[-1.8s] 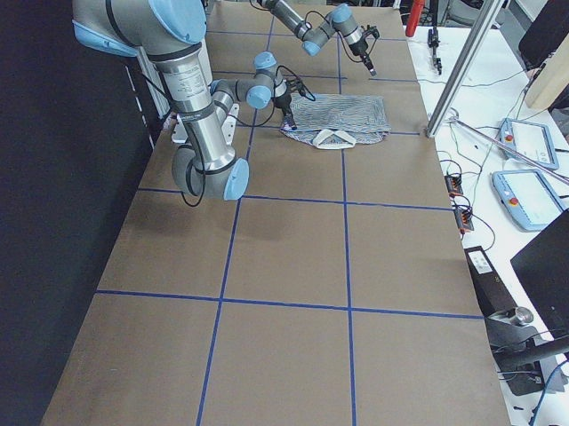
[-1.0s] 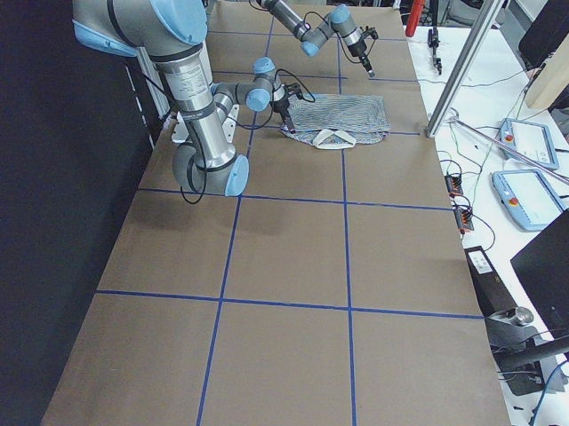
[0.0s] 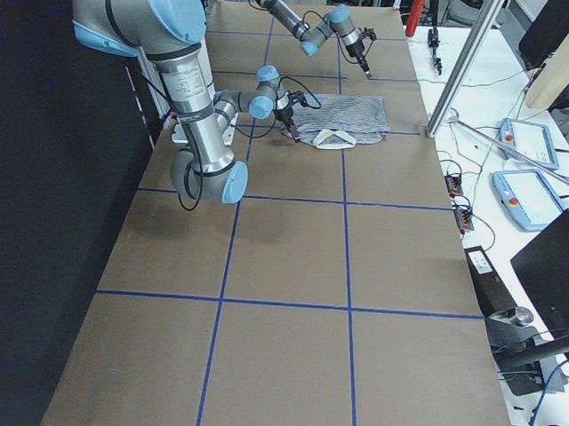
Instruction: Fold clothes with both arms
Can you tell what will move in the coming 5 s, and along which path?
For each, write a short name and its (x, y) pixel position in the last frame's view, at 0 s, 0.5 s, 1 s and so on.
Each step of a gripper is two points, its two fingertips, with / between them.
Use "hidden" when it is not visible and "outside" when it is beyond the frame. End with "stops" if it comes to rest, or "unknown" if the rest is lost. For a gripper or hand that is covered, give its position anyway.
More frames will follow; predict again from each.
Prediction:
robot's right gripper: (291, 131)/(298, 142) (288, 138)/(295, 149) (293, 124)/(299, 135) (295, 119)/(299, 132) (294, 120)/(297, 131) (297, 127)/(297, 128) (295, 132)/(295, 132) (293, 134)/(294, 138) (300, 123)/(302, 137) (299, 118)/(291, 133) (295, 121)/(285, 133)

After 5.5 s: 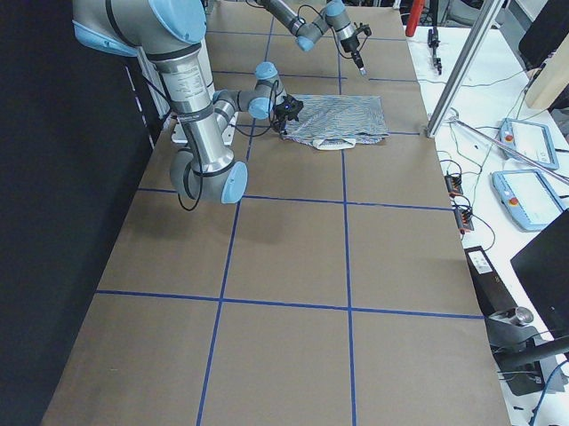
robot's left gripper: (364, 74)/(365, 76) (364, 74)/(365, 76) (364, 74)/(365, 76) (364, 74)/(365, 76) (364, 74)/(365, 75) (353, 72)/(355, 73) (319, 77)/(321, 78) (296, 92)/(299, 93) (288, 93)/(291, 95) (284, 95)/(287, 98) (282, 95)/(285, 99)
robot's right gripper: (297, 122)/(286, 134) (298, 124)/(287, 136) (297, 127)/(287, 137) (294, 130)/(289, 136) (292, 129)/(291, 130) (291, 127)/(291, 127) (288, 128)/(287, 129) stops

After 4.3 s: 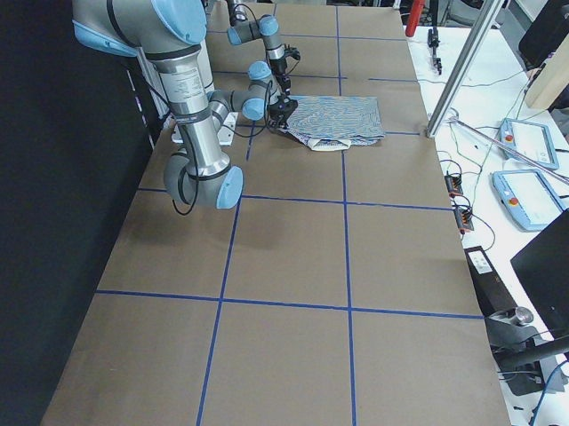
striped shirt: (333, 121) (333, 121) (333, 121) (333, 121) (331, 121) (323, 124) (314, 126) (311, 128) (317, 129) (322, 130) (326, 130)
robot's left gripper: (286, 94)/(289, 97) (283, 95)/(286, 98) (282, 95)/(285, 99) (282, 96)/(284, 99) (282, 97)/(282, 98) (279, 94)/(279, 94) (272, 94)/(272, 94) (274, 87)/(274, 87) (297, 76)/(297, 76) (318, 78)/(318, 79) (335, 87)/(335, 87)
robot's right gripper: (286, 128)/(286, 129) (287, 127)/(286, 128) (287, 127)/(286, 128) (287, 126)/(286, 127) (287, 126)/(286, 127) (285, 126)/(284, 127) (267, 127)/(266, 128) (266, 121)/(265, 121) (297, 117)/(296, 117) (325, 118)/(325, 119) (343, 124)/(342, 124)

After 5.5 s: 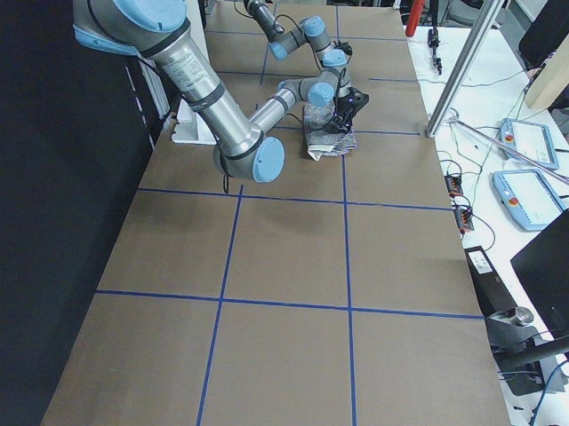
robot's left gripper: (344, 93)/(344, 93) (360, 97)/(360, 97) (365, 92)/(368, 95) (356, 100)/(356, 100) (341, 112)/(341, 113) (355, 117)/(355, 117) (380, 102)/(380, 102) (370, 70)/(370, 70) (368, 38)/(368, 38) (364, 11)/(364, 11) outside
robot's right gripper: (350, 128)/(349, 129) (362, 141)/(361, 142) (375, 135)/(365, 149) (387, 122)/(374, 138) (384, 127)/(372, 143) (379, 132)/(367, 148) (375, 134)/(363, 149) (371, 140)/(361, 157) (367, 149)/(357, 169) (365, 184)/(358, 208) (350, 238)/(350, 268)

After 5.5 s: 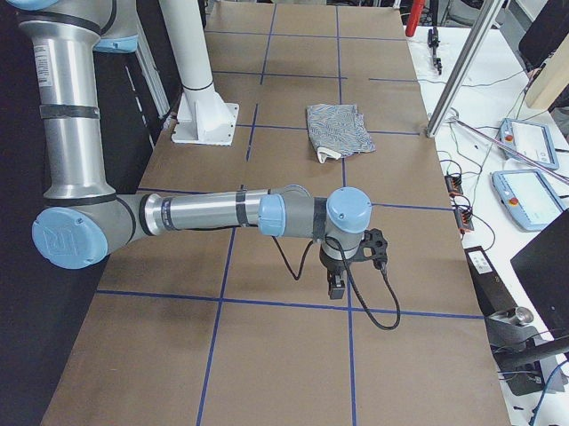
robot's left gripper: outside outside outside/(325, 4) outside/(318, 4) outside/(319, 3) outside/(320, 3) outside/(322, 0) stops
robot's right gripper: (328, 260)/(332, 292) (322, 261)/(327, 293) (320, 264)/(324, 296) (320, 265)/(324, 297) (319, 265)/(323, 296) (320, 265)/(324, 296) (322, 259)/(327, 290) (321, 259)/(326, 290) (315, 266)/(320, 297) stops

